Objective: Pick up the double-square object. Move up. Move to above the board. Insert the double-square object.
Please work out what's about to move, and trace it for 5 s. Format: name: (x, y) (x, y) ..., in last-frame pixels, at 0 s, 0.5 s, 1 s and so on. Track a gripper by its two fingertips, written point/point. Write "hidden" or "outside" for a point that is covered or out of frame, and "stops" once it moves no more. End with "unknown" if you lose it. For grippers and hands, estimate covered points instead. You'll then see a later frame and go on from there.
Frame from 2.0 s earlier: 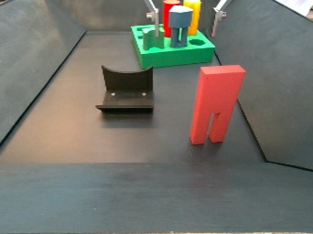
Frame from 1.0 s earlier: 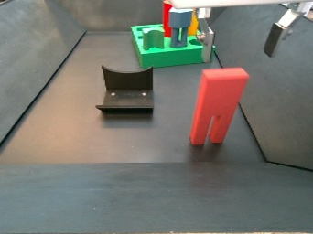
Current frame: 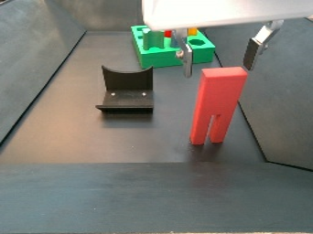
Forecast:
red double-square block: (218, 104) (218, 104) (218, 105) (217, 103) (215, 103) (214, 100) (215, 92) (224, 70) (239, 36) (249, 14) (252, 6)
gripper: (190, 73)/(243, 67) (196, 82)/(245, 73) (194, 98)/(240, 88) (193, 103)/(239, 93) (204, 99)/(225, 95) (202, 98)/(222, 95) (205, 86)/(227, 82) (214, 63)/(236, 59) (233, 22)/(256, 20) outside outside

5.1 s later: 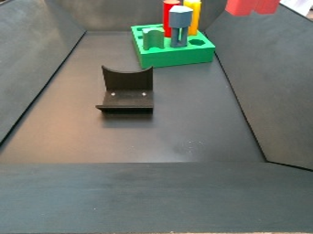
red double-square block: (253, 5) (223, 1) hidden hidden hidden hidden hidden (152, 0) (149, 4) (147, 6) (147, 9)

